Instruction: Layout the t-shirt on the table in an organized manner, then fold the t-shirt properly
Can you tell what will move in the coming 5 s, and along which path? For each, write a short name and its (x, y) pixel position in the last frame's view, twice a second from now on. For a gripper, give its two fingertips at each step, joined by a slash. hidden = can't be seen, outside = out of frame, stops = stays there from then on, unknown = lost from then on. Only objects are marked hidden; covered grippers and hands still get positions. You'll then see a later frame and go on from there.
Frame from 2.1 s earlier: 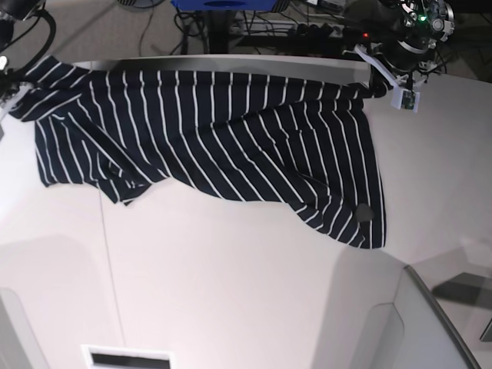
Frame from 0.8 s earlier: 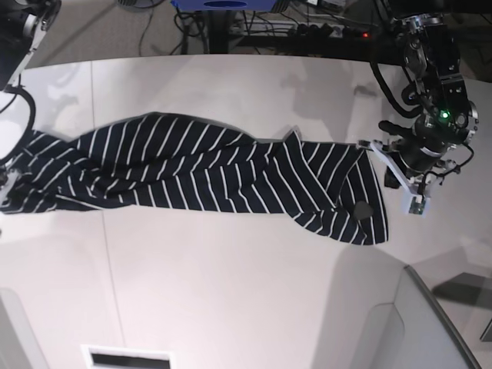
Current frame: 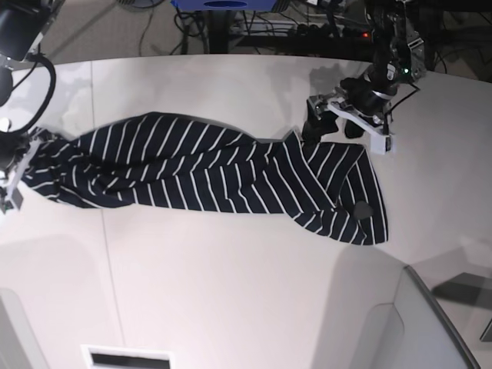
navy striped t-shirt: (218, 177) (218, 177) (218, 177) (218, 177) (218, 177) (218, 174) (218, 171) (218, 168) (213, 174) (209, 180) (189, 187)
robot's left gripper: (342, 135)/(305, 140) (300, 145)/(261, 146) (293, 158)/(256, 161) (284, 163)/(248, 169) (268, 162)/(267, 162) (280, 185)/(279, 185) (337, 176)/(336, 176) (360, 164)/(359, 164) (333, 273)/(331, 273) (336, 206)/(335, 206) (338, 219)/(337, 219)
robot's right gripper: (41, 165)/(40, 165) (41, 165)/(40, 165) (41, 165)/(40, 165) (41, 165)/(39, 165) (41, 165)/(39, 166) (40, 167)/(39, 168) (43, 158)/(42, 159) (53, 150)/(51, 151) (47, 291)/(45, 291) (51, 200)/(49, 201) (63, 224)/(62, 224)

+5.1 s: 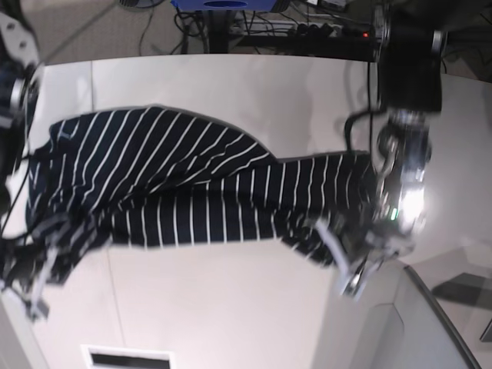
navy striped t-shirt: (184, 188) (165, 331) (137, 291) (138, 286) (137, 276) (134, 271) (133, 269) (133, 269) (133, 269) (150, 256) (162, 239)
robot's left gripper: (328, 251)/(327, 250) outside (323, 187)/(322, 186) (312, 228)/(311, 228) (276, 248)/(275, 247) (383, 208)/(382, 208) (402, 156)/(401, 156) (400, 155)/(399, 155) (399, 155)/(399, 155) (399, 157)/(398, 157) (339, 215)/(338, 215)
robot's right gripper: (65, 266)/(63, 266) outside (65, 193)/(63, 193) (68, 172)/(67, 173) (54, 156)/(53, 156) (86, 179)/(51, 190) (216, 229)/(215, 230) (232, 257)/(232, 257) (182, 252)/(181, 252) (213, 219)/(213, 219) (240, 170)/(240, 171)

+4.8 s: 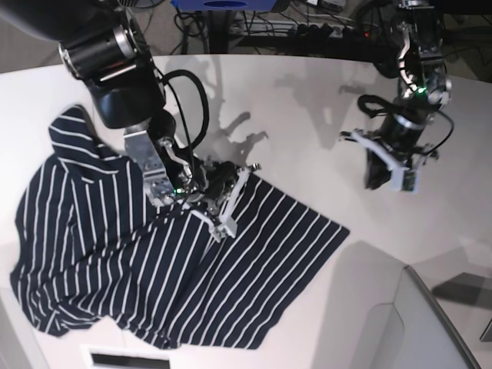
navy striped t-shirt: (163, 246) (161, 229) (168, 225) (198, 215) (198, 215) (192, 206) (191, 205) (190, 206) (188, 198) (187, 198) (187, 194)
robot's left gripper: (369, 184)/(368, 184) (325, 226)/(325, 226) (338, 186)/(337, 186) (384, 151)/(384, 151) (380, 158)/(379, 158) (389, 152)/(388, 152) (385, 167)/(384, 167) (382, 150)/(381, 150) (378, 138)/(378, 138) (377, 158)/(376, 158) (369, 139)/(368, 139)
robot's right gripper: (239, 187)/(239, 187) (231, 158)/(231, 158) (226, 183)/(225, 183) (108, 214)/(108, 214) (68, 174)/(68, 174) (39, 160)/(38, 160) (58, 162)/(57, 162) (55, 123)/(55, 123) (44, 104)/(43, 104) (51, 128)/(51, 128) (49, 134)/(48, 134)

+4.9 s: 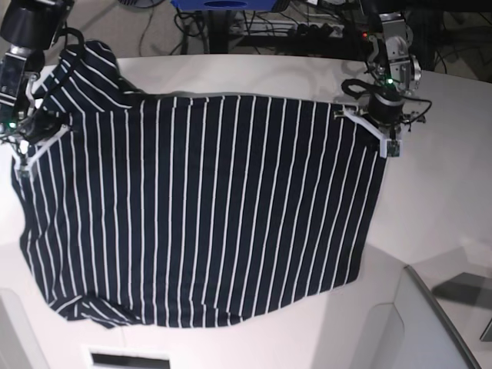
robot's left gripper: (369, 143)/(369, 143) (379, 160)/(378, 160) (376, 217)/(376, 217) (391, 247)/(361, 251) (381, 222)/(360, 226) (363, 229)/(363, 229) (356, 216)/(355, 216) (375, 183)/(375, 183) (409, 104)/(381, 109) (409, 94)/(382, 101) (414, 81)/(389, 92)
robot's right gripper: (52, 136)/(52, 136) (59, 157)/(58, 157) (84, 141)/(84, 141) (82, 128)/(81, 128) (81, 131)/(81, 132) (87, 129)/(87, 129) (87, 131)/(86, 131) (43, 149)/(42, 149) (41, 92)/(13, 85) (49, 96)/(24, 86) (52, 94)/(26, 84)

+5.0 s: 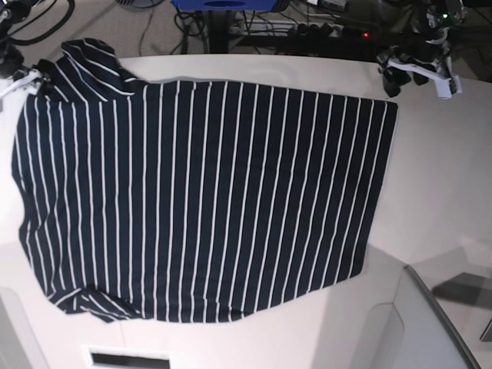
navy striped t-shirt: (188, 189) (188, 189) (188, 189) (188, 189) (188, 189) (188, 188) (187, 183) (188, 181) (186, 202) (184, 214) (181, 218)
robot's left gripper: (414, 81)/(389, 92) (417, 81)/(392, 91) (417, 81)/(392, 91) (413, 75)/(390, 87) (405, 103)/(386, 118) (369, 119)/(368, 119) (375, 112)/(375, 112) (377, 117)/(376, 117) (375, 166)/(374, 166) (359, 183)/(358, 183) (365, 190)/(364, 190)
robot's right gripper: (52, 94)/(26, 84) (65, 84)/(38, 75) (78, 90)/(50, 84) (65, 85)/(63, 85) (64, 86)/(63, 85) (63, 86)/(62, 86) (34, 97)/(33, 97) (37, 107)/(36, 107) (39, 172)/(38, 173) (54, 213)/(53, 213) (57, 228)/(57, 228)

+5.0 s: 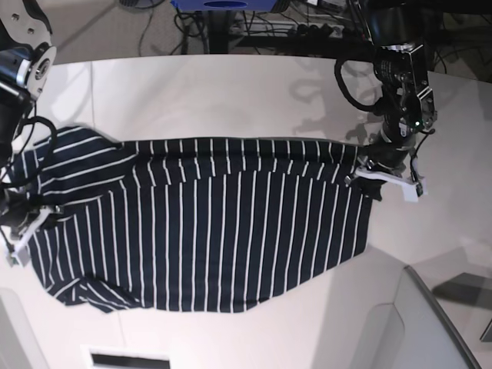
navy striped t-shirt: (181, 218) (181, 223) (181, 224) (185, 225) (187, 225) stops
robot's left gripper: (365, 190)/(364, 190) (367, 200)/(367, 201) (368, 209)/(368, 209) (419, 206)/(394, 230) (412, 141)/(378, 153) (412, 133)/(379, 144) (412, 133)/(378, 145) (411, 132)/(378, 144) (409, 131)/(376, 142) (398, 125)/(368, 134) (385, 122)/(368, 135)
robot's right gripper: (57, 228)/(57, 228) (51, 242)/(51, 242) (49, 240)/(49, 240) (35, 234)/(6, 224) (84, 170)/(58, 156) (86, 162)/(81, 159) (73, 193)/(72, 193) (97, 262)/(96, 262) (125, 299)/(124, 299) (76, 291)/(43, 279) (37, 175)/(24, 147)

